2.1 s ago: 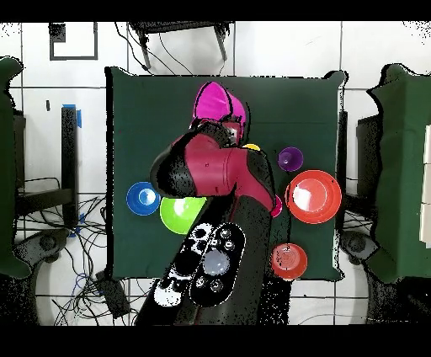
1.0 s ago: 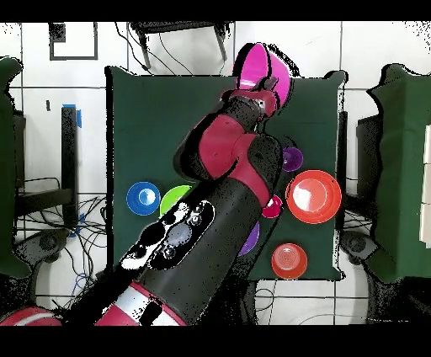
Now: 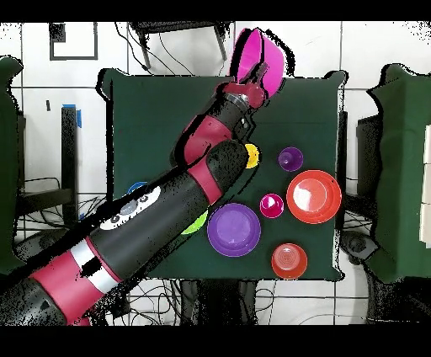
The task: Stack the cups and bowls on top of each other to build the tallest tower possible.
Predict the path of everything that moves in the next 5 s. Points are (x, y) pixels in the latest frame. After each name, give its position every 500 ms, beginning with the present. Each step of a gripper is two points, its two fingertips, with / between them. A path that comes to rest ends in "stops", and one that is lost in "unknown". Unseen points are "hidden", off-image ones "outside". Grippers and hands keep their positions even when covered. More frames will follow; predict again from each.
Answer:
large pink bowl: (260, 64) (268, 64) (272, 68) (263, 75) (264, 84) (270, 79) (278, 75) (276, 75) (271, 79) (272, 82) (273, 83)
robot gripper: (259, 63)/(266, 65) (265, 61)/(271, 63) (263, 65)/(269, 66) (253, 73)/(259, 74) (253, 83)/(259, 84) (259, 77)/(264, 79) (269, 74)/(274, 76) (267, 77)/(273, 78) (262, 81)/(268, 83) (264, 85)/(270, 86) (264, 86)/(270, 87)

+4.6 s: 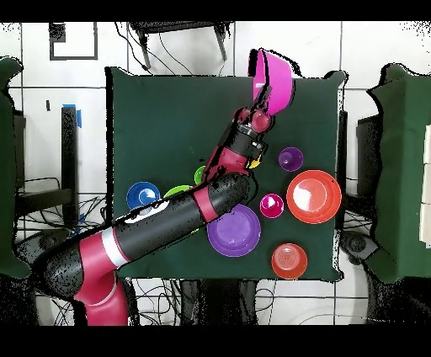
large pink bowl: (273, 84) (273, 82) (273, 86) (270, 92) (267, 96) (267, 97) (268, 98) (269, 98) (266, 99) (245, 98) (249, 98)
small green cup: (206, 177) (206, 177) (206, 177) (206, 177) (206, 177) (206, 177) (206, 177) (206, 177) (203, 176) (197, 172) (195, 171)
robot gripper: (264, 86)/(270, 87) (264, 86)/(270, 87) (264, 90)/(270, 92) (262, 97)/(268, 98) (259, 103)/(265, 104) (259, 105)/(266, 107) (260, 106)/(267, 108) (262, 108)/(269, 110) (255, 109)/(261, 111) (239, 107)/(246, 109) (239, 107)/(246, 109)

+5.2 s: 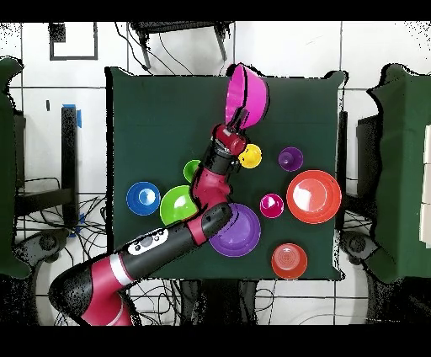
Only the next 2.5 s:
large pink bowl: (246, 97) (251, 103) (261, 109) (290, 113) (295, 110) (302, 106)
robot gripper: (239, 107)/(246, 109) (246, 110)/(253, 112) (261, 115)/(268, 117) (283, 112)/(289, 114) (292, 110)/(299, 112) (300, 107)/(306, 109)

